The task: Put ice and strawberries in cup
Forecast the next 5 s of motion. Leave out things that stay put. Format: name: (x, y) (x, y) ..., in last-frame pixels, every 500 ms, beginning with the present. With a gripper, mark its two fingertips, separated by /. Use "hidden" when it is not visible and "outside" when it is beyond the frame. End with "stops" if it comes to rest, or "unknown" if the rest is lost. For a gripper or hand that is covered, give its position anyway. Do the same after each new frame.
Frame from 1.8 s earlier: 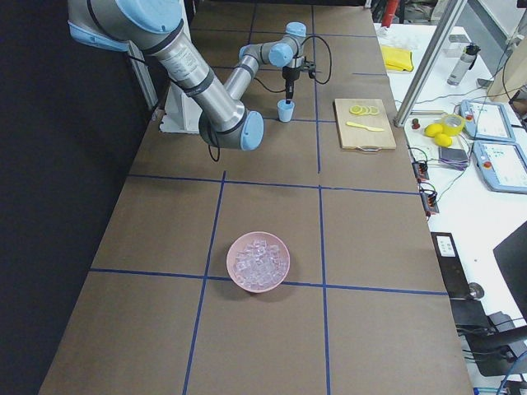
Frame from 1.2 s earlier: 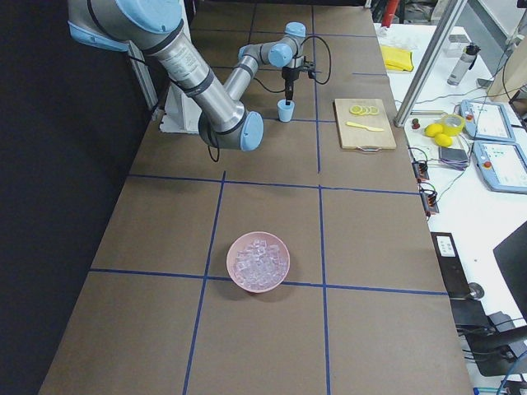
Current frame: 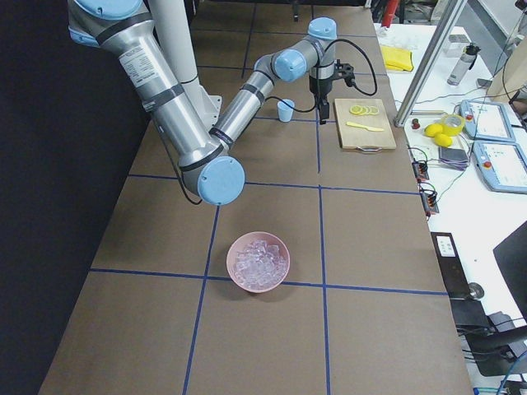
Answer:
robot's left gripper: (294, 14)/(294, 22) (290, 31)/(292, 39) (289, 41)/(291, 49) (288, 47)/(291, 54) (287, 46)/(289, 54) (284, 46)/(286, 53) (282, 47)/(285, 54) (283, 50)/(284, 54) (283, 49)/(284, 52) (282, 43)/(283, 46) (281, 60)/(282, 63)
robot's right gripper: (318, 108)/(323, 124) (324, 129)/(332, 146) (324, 141)/(333, 159) (324, 142)/(333, 160) (324, 142)/(333, 160) (324, 142)/(333, 161) (323, 143)/(332, 162) (322, 144)/(331, 163) (321, 145)/(329, 164) (318, 153)/(326, 172) (312, 175)/(320, 198)

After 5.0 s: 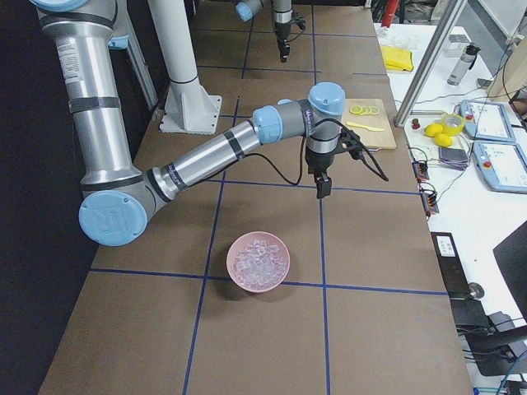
red strawberry: (283, 60) (283, 75) (283, 90) (283, 98) (284, 99) hidden hidden hidden hidden hidden hidden
robot's left gripper: (281, 59)/(283, 63) (276, 80)/(278, 83) (278, 95)/(281, 98) (280, 99)/(282, 103) (281, 99)/(283, 103) (283, 98)/(286, 102) (284, 95)/(289, 101) (292, 86)/(299, 94) (301, 66)/(307, 75) (310, 36)/(312, 46) (316, 11)/(316, 21)
robot's right gripper: (312, 174)/(320, 197) (309, 208)/(317, 234) (307, 216)/(314, 243) (306, 217)/(313, 243) (306, 217)/(313, 244) (306, 217)/(313, 244) (306, 217)/(313, 244) (305, 221)/(311, 248) (302, 234)/(305, 263) (300, 246)/(302, 276) (303, 249)/(306, 279)

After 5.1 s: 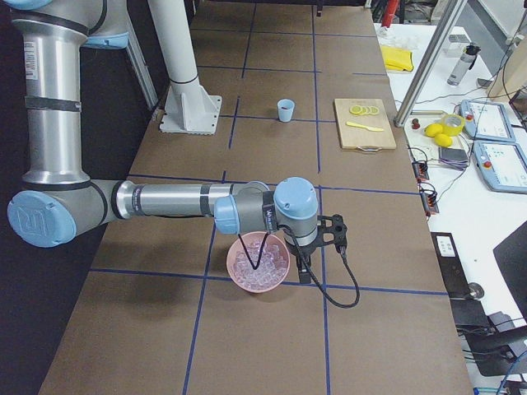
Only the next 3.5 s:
robot's left gripper: (317, 5)/(316, 15) outside outside outside outside stops

